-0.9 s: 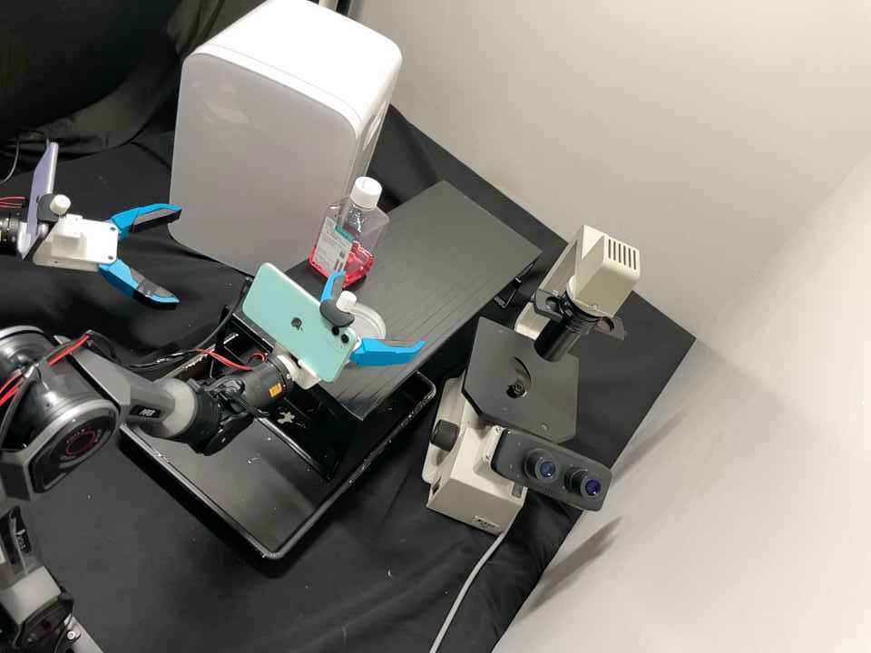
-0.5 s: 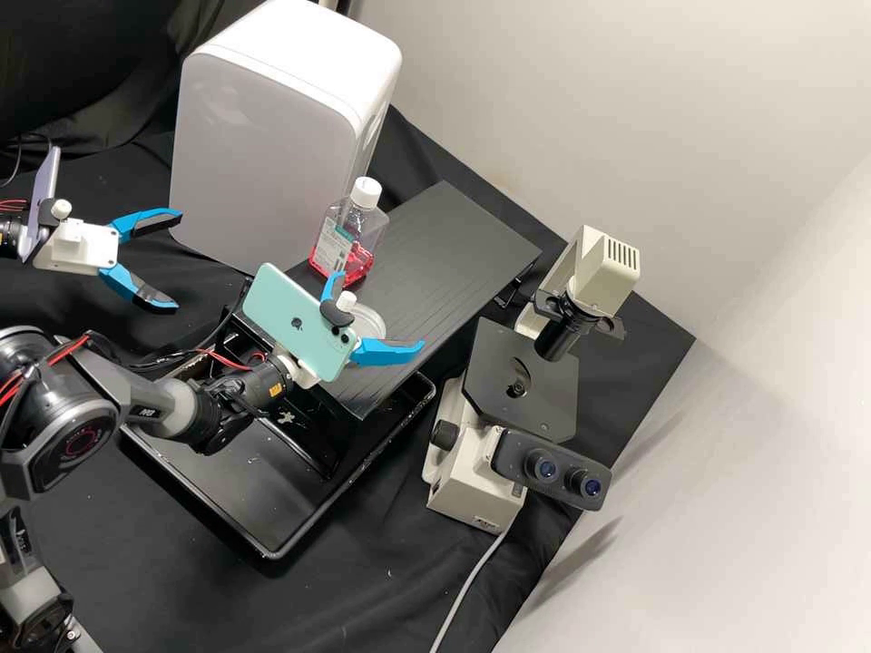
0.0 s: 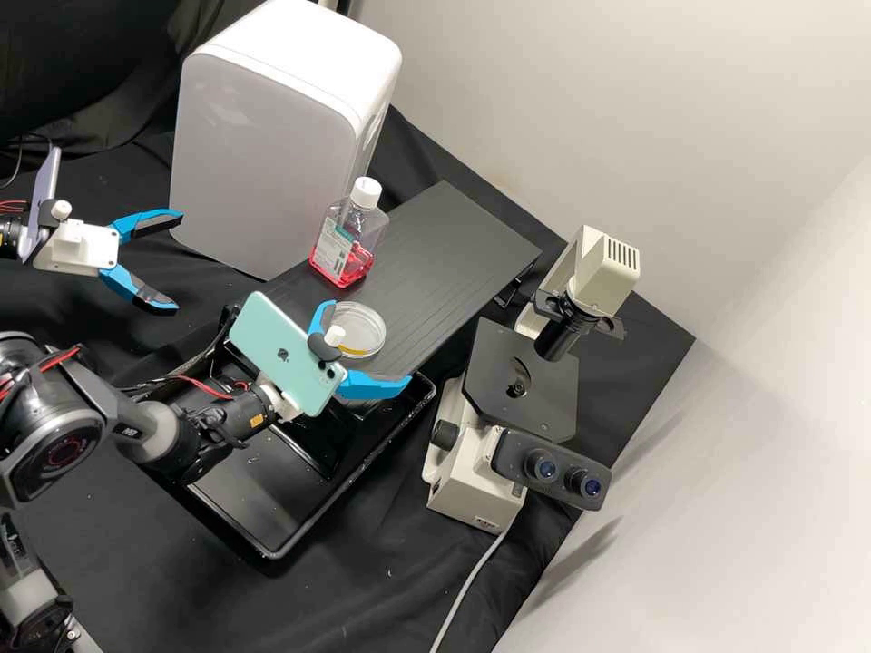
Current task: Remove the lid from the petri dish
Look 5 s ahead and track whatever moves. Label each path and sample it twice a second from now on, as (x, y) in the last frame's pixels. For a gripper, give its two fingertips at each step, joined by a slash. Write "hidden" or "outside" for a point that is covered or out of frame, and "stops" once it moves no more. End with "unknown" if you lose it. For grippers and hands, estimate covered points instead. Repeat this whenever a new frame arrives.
clear petri dish lid: (355, 328) (355, 328) (355, 328) (355, 328) (355, 328) (359, 328) (342, 319) (321, 307) (301, 297) stops
robot's right gripper: (406, 382)/(335, 308) (392, 364)/(317, 294) (391, 344)/(335, 296) (389, 350)/(334, 302) (389, 350)/(334, 302) (389, 347)/(334, 299) (390, 330)/(332, 280) (383, 340)/(326, 292) (365, 342)/(282, 280) (338, 348)/(249, 284) (314, 373)/(228, 307)

